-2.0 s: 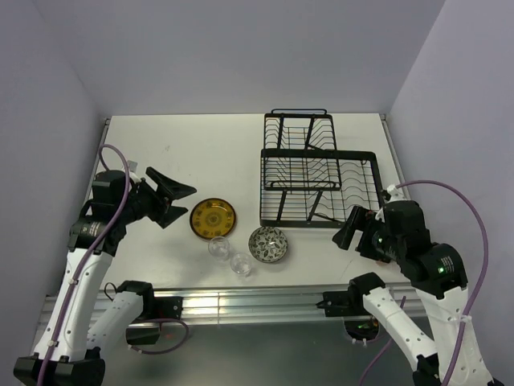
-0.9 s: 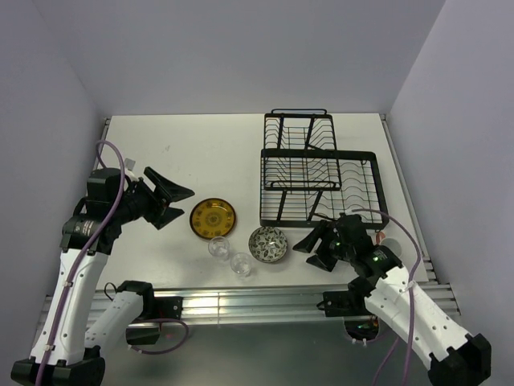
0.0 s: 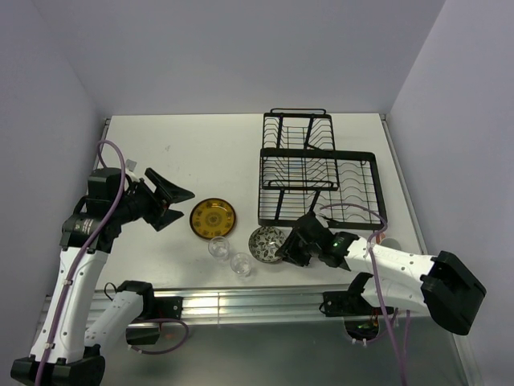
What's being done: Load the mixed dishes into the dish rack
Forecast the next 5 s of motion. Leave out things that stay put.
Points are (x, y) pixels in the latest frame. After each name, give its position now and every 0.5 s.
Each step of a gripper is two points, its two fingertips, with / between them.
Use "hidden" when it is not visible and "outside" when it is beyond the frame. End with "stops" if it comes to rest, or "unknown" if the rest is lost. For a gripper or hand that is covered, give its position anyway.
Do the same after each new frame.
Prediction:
patterned pink bowl: (267, 244) (271, 248) (288, 250) (288, 228) (289, 224) (291, 218) (290, 212) (275, 195) (276, 225) (273, 227) (277, 187)
robot's left gripper: (182, 212)/(192, 193) (181, 212)/(192, 194) (196, 194)/(212, 182) (235, 202)/(256, 203) (254, 214)/(278, 221) (265, 209)/(284, 214) (274, 204)/(280, 206) (262, 180)/(267, 183) (279, 212)/(282, 216) (277, 211)/(280, 216) (261, 171)/(266, 176)
robot's right gripper: (276, 252)/(283, 257) (281, 256)/(283, 257) (298, 258)/(299, 259) (301, 232)/(303, 232) (303, 224)/(305, 224) (306, 217)/(308, 216) (298, 215)/(316, 213) (296, 210)/(321, 206) (288, 222)/(303, 202) (280, 231)/(289, 212) (297, 183)/(314, 189)

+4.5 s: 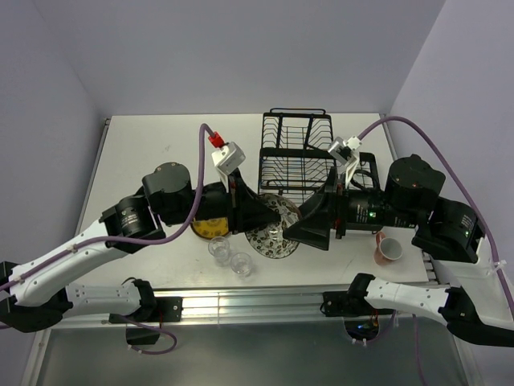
patterned pink bowl: (273, 226) (277, 184) (282, 144) (289, 146) (294, 144) (302, 142) (342, 132) (380, 128) (358, 148) (356, 156) (355, 160)
robot's left gripper: (277, 210)/(279, 214) (261, 169)/(267, 174) (259, 133)/(266, 136) (267, 138)/(275, 142) (265, 137)/(273, 140) (240, 132)/(283, 149) (198, 133)/(237, 141) (178, 132)/(213, 138) (162, 143)/(197, 149) (168, 144)/(201, 151) (176, 147)/(208, 155)
robot's right gripper: (280, 230)/(289, 212) (300, 179)/(316, 188) (299, 137)/(297, 166) (298, 116)/(291, 139) (290, 130)/(290, 130) (307, 129)/(307, 130) (353, 113)/(354, 114) (369, 121)/(370, 121) (356, 131)/(357, 131) (350, 150)/(351, 151) (350, 152)/(350, 153)

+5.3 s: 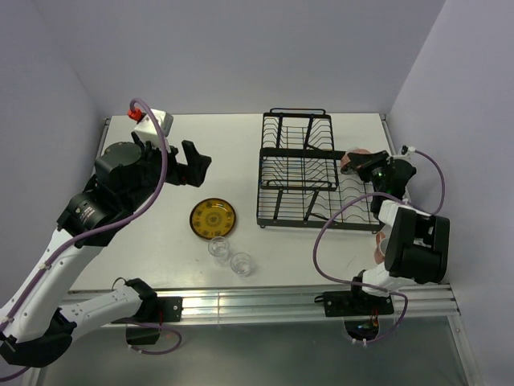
robot's left gripper: (177, 150)/(209, 157) (180, 154)/(211, 161) (181, 155)/(211, 163) (180, 156)/(210, 165) (180, 156)/(210, 165) (179, 157)/(210, 165) (178, 159)/(209, 167) (178, 164)/(209, 169) (164, 181)/(194, 176) (177, 207)/(202, 195) (182, 230)/(199, 216)
robot's right gripper: (350, 153)/(350, 154) (346, 154)/(346, 154) (348, 152)/(348, 152) (347, 152)/(347, 152) (347, 150)/(347, 150) (346, 154)/(346, 155) (344, 152)/(346, 159) (340, 155)/(345, 167) (334, 144)/(345, 158) (335, 176)/(350, 187) (332, 194)/(348, 202)

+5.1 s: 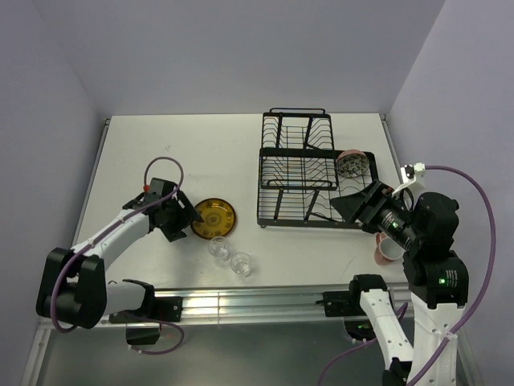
yellow patterned plate: (213, 219) (214, 218) (217, 216) (200, 206) (194, 155) (217, 163) (235, 163) (240, 159) (247, 169) (253, 174) (259, 159)
robot's left gripper: (185, 234)/(201, 220) (192, 231)/(204, 219) (199, 227)/(201, 224) (183, 218)/(183, 218) (171, 170)/(171, 170) (190, 169)/(190, 169) (207, 169)/(207, 169) (212, 165)/(212, 165) (216, 160)/(223, 172) (230, 156)/(236, 168) (243, 156)/(243, 156)
robot's right gripper: (331, 197)/(347, 203) (329, 200)/(346, 204) (331, 200)/(348, 203) (331, 196)/(349, 199) (311, 178)/(324, 179) (287, 174)/(295, 171) (263, 168)/(271, 165) (262, 157)/(262, 157) (269, 162)/(269, 162) (276, 168)/(276, 168) (279, 164)/(287, 160)

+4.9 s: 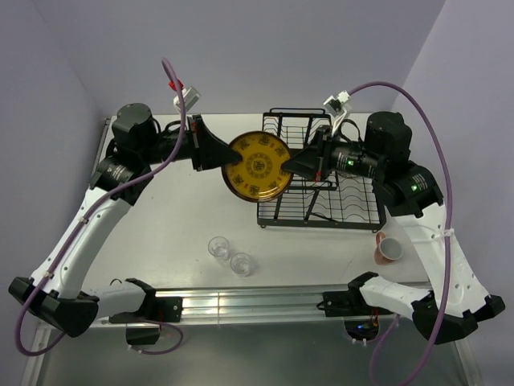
yellow patterned plate: (258, 166) (266, 127) (267, 99) (281, 97) (296, 104) (297, 117) (299, 123) stops
robot's left gripper: (241, 156)/(241, 156) (251, 112)/(251, 113) (255, 86)/(255, 86) (267, 87)/(267, 87) (281, 91)/(281, 92) (283, 107)/(283, 107) (288, 114)/(288, 115) (276, 116)/(285, 127) (271, 111)/(286, 127) (271, 106)/(286, 124) (265, 112)/(281, 133)
robot's right gripper: (280, 164)/(282, 163) (307, 158)/(332, 156) (344, 164)/(373, 168) (345, 164)/(375, 171) (342, 162)/(373, 169) (347, 165)/(378, 173) (347, 166)/(378, 173) (348, 167)/(379, 174) (348, 169)/(379, 176) (348, 170)/(378, 176) (346, 173)/(376, 179)

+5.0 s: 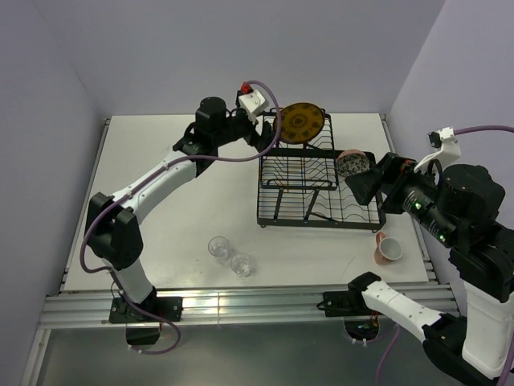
clear drinking glass: (219, 248) (219, 248) (219, 248) (219, 248) (219, 248) (219, 248) (213, 207) (229, 154) (247, 153) (257, 159) (259, 161)
robot's left gripper: (264, 113)/(280, 133) (210, 109)/(235, 117) (194, 200)/(213, 194) (196, 233)/(210, 228) (203, 245)/(218, 241) (204, 252)/(215, 249) (208, 232)/(208, 232) (220, 142)/(220, 142) (246, 149)/(246, 149) (256, 161)/(256, 161) (256, 159)/(255, 159)
robot's right gripper: (345, 173)/(376, 179) (326, 184)/(355, 188) (308, 199)/(334, 200) (314, 204)/(338, 203) (315, 205)/(340, 203) (315, 204)/(340, 202) (311, 199)/(336, 197) (290, 186)/(304, 184) (278, 176)/(278, 179) (269, 161)/(268, 165) (269, 159)/(267, 162)

